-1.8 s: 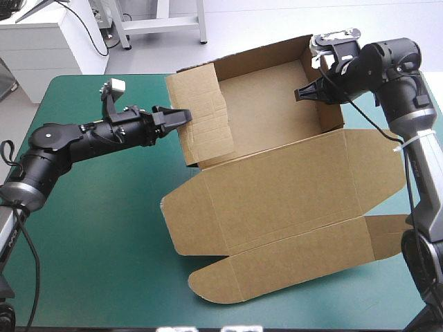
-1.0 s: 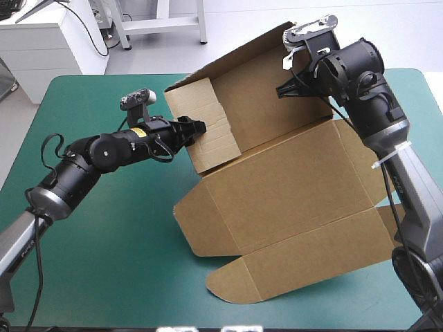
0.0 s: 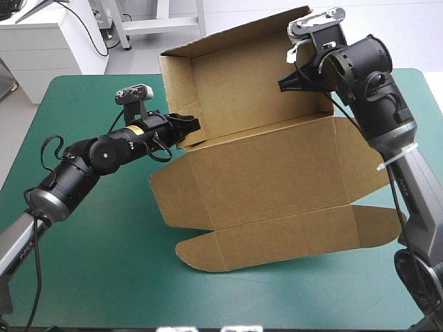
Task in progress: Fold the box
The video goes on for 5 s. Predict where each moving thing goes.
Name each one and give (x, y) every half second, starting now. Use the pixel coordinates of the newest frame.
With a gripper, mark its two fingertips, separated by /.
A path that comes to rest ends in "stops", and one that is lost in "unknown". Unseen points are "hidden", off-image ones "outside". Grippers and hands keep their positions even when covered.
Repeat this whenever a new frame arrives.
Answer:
brown cardboard box: (267, 147) (253, 163) (255, 194) (259, 219) (257, 224) (254, 225) (251, 223) (251, 220) stops
left gripper: (192, 118)/(197, 124) (178, 122)/(183, 125) (186, 144)/(191, 145) (195, 164)/(200, 165) (197, 172)/(202, 173) (195, 172)/(200, 173) (193, 170)/(201, 172) (189, 167)/(208, 170) (187, 141)/(211, 147) (162, 126)/(185, 137) (133, 183)/(145, 190)
right gripper: (311, 82)/(317, 81) (307, 102)/(314, 102) (311, 129)/(317, 129) (312, 154)/(318, 154) (311, 164)/(316, 164) (307, 166)/(315, 166) (300, 166)/(317, 164) (291, 158)/(322, 155) (299, 134)/(331, 133) (299, 131)/(331, 130) (297, 147)/(326, 145)

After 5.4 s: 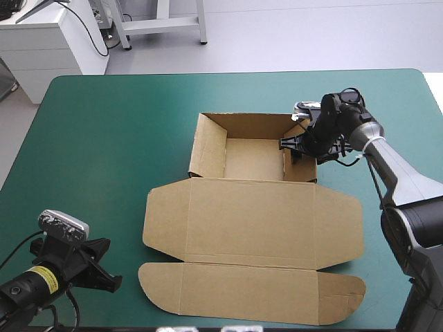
brown cardboard box: (251, 219) (273, 192) (313, 183) (365, 185) (397, 188) stops
left gripper: (109, 241)/(111, 246) (110, 243)/(112, 248) (113, 246)/(115, 250) (117, 248)/(119, 252) (119, 250)/(121, 254) (119, 248)/(122, 252) (120, 244)/(123, 248) (118, 243)/(121, 248) (110, 249)/(113, 254) (105, 255)/(108, 260) (105, 256)/(108, 261)
right gripper: (294, 162)/(320, 160) (318, 130)/(330, 129) outside outside outside outside outside (391, 134)/(410, 134) (382, 191)/(388, 189) (379, 235)/(385, 232) (374, 245)/(379, 243)

